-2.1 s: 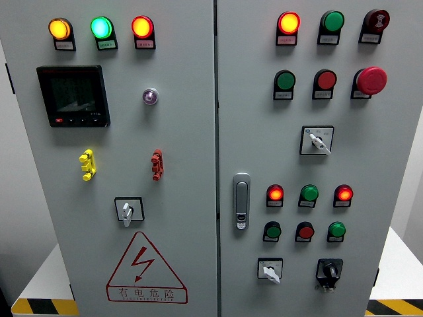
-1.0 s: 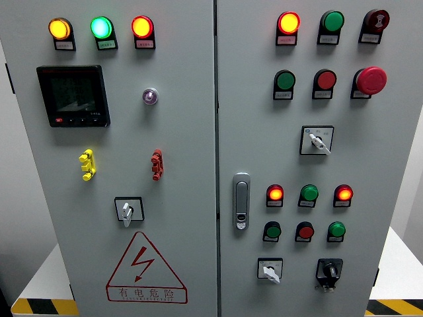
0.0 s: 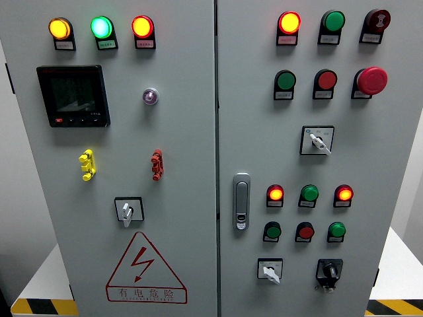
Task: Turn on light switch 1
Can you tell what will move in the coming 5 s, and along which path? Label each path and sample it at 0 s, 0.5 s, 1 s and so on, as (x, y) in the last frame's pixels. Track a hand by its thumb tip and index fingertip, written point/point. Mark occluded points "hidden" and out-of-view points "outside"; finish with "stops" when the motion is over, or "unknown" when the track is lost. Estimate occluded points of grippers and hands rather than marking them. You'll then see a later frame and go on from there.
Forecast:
left robot hand: outside outside outside (118, 274)/(114, 258) (113, 251)/(114, 241) (118, 230)/(115, 228) (125, 218)/(120, 221) (130, 214)/(122, 219) (133, 212)/(124, 217) stops

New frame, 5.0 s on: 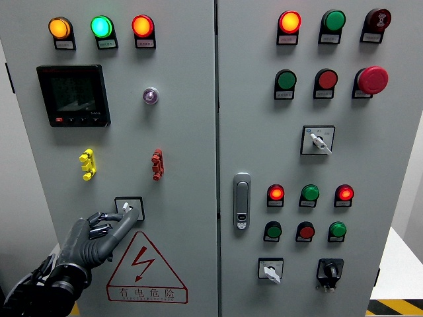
left robot hand: (135, 211)/(125, 218) (135, 209)/(125, 218) (134, 208)/(124, 219) (133, 207)/(124, 218) (132, 207)/(124, 217) (131, 207)/(124, 218) (131, 207)/(123, 218) (129, 205)/(122, 215) (128, 205)/(122, 216) (133, 208)/(124, 219) (133, 206)/(124, 216)

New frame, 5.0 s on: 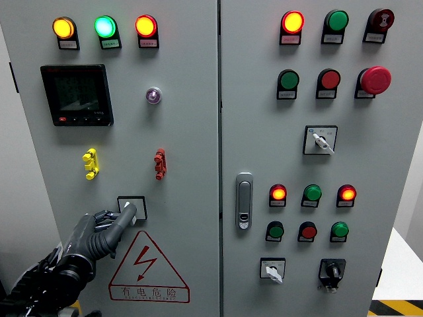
left robot hand: (133, 206)/(124, 216) (131, 205)/(124, 216) (129, 207)/(121, 216) (126, 206)/(119, 217) (134, 207)/(122, 219) (127, 220)/(116, 232) (109, 250)/(98, 255) outside outside outside outside

